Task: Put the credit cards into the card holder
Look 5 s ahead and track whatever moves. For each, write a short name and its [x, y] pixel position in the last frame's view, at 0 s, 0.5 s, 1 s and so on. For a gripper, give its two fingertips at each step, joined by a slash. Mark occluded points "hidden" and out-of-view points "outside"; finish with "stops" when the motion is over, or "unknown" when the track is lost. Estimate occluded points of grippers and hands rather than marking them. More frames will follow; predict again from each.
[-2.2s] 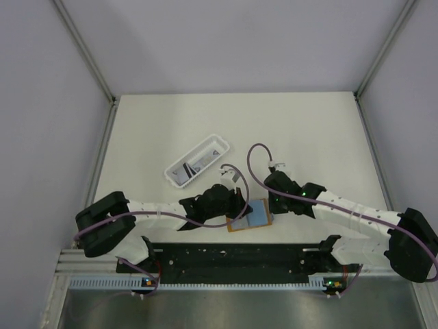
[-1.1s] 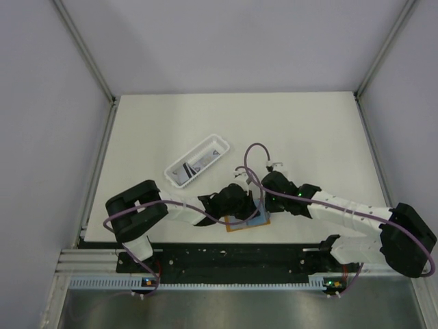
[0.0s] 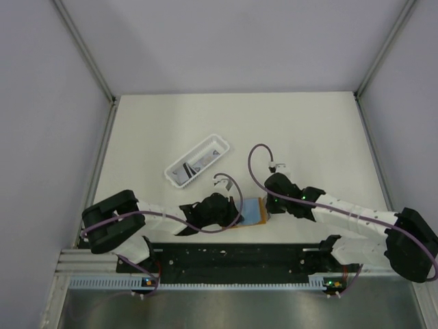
grey credit card: [268, 210] [262, 212] [262, 226] [261, 223] [258, 219] [254, 214] [249, 211] [245, 209] [245, 209] [247, 211] [244, 212]
robot's left gripper: [242, 218]/[242, 218] [242, 218]/[242, 218] [242, 218]/[242, 218] [242, 218]/[242, 218] [242, 218]/[242, 218] [241, 219]/[241, 219] [238, 213]/[238, 213] [222, 215]/[222, 215] [216, 220]/[216, 220] stops
robot's right gripper: [268, 205]/[268, 205] [263, 208]/[263, 208] [262, 222]/[262, 222] [261, 223]/[261, 223] [258, 215]/[258, 215] [254, 210]/[254, 210] [248, 207]/[248, 207] [241, 214]/[241, 214] [246, 205]/[246, 205] [246, 208]/[246, 208] [243, 209]/[243, 209]

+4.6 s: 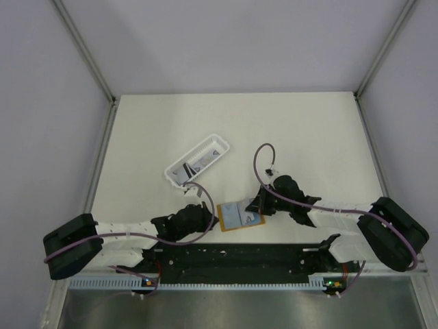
grey credit card: [247, 212] [242, 212] [241, 213] [240, 213] stops
robot's right gripper: [247, 209]/[247, 209] [243, 209]/[243, 209] [242, 209]/[242, 209] [240, 210]/[240, 210] [235, 212]/[236, 212] [234, 214]/[240, 214] [230, 214]/[237, 214] [241, 212]/[251, 210] [238, 211]/[249, 210] [234, 214]/[243, 213] [243, 206]/[253, 204]

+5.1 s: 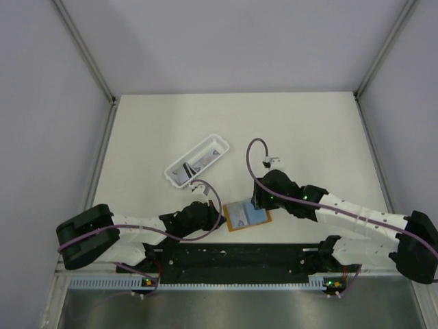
orange card holder: [247, 214] [247, 214] [248, 213] [247, 214] [243, 221] [242, 223] stops
grey credit card: [237, 215] [238, 215] [239, 215] [239, 218] [236, 222] [236, 224] [238, 224] [238, 224] hidden hidden hidden
robot's left gripper: [225, 219]/[225, 219] [225, 219]/[225, 219] [224, 219]/[224, 219] [224, 219]/[224, 219] [225, 218]/[225, 218] [224, 220]/[224, 220] [209, 212]/[209, 212] [216, 200]/[216, 200] [224, 203]/[224, 203] [236, 202]/[236, 202] [235, 216]/[235, 216]
robot's right gripper: [253, 201]/[264, 199] [264, 210]/[278, 207] [268, 204]/[274, 203] [270, 197]/[270, 197] [247, 209]/[247, 209] [231, 230]/[234, 228] [231, 226]/[237, 221] [246, 226]/[246, 226] [244, 219]/[248, 218] [264, 209]/[270, 209] [264, 213]/[273, 213]

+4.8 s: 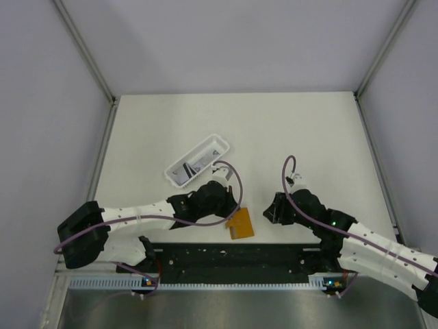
orange card holder: [240, 223] [242, 225] [243, 226] [253, 203] hidden [253, 219] [254, 220] stops
robot's left gripper: [239, 207]/[239, 207] [232, 224]/[232, 224] [234, 224]/[234, 224] [224, 217]/[224, 217] [210, 212]/[210, 212] [206, 215]/[206, 215] [226, 210]/[226, 210] [249, 215]/[249, 215] [252, 218]/[252, 218] stops
robot's right gripper: [265, 212]/[273, 212] [259, 216]/[269, 216] [249, 226]/[257, 225] [255, 202]/[255, 202] [272, 211]/[272, 211] [237, 229]/[246, 223] [275, 200]/[279, 200] [276, 209]/[280, 209] [270, 209]/[273, 209] [264, 212]/[266, 212] [260, 214]/[262, 214]

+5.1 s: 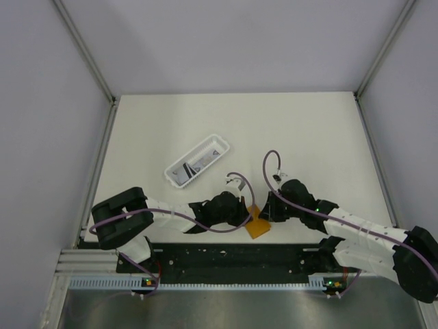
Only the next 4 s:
orange card holder: [255, 221] [255, 221] [255, 221] [255, 221] [254, 221] [249, 223] stops
robot's left gripper: [252, 218]/[252, 218] [252, 218]/[252, 218] [252, 218]/[252, 218] [252, 218]/[252, 218] [252, 218]/[252, 218] [245, 220]/[245, 220] [239, 222]/[239, 222] [220, 214]/[225, 215] [179, 214]/[198, 209]
robot's right gripper: [260, 215]/[261, 215] [258, 216]/[260, 216] [258, 216]/[259, 216] [257, 216]/[258, 216] [255, 216]/[256, 216] [251, 218]/[252, 217] [247, 217]/[249, 217] [245, 205]/[256, 203] [281, 206]/[296, 209]

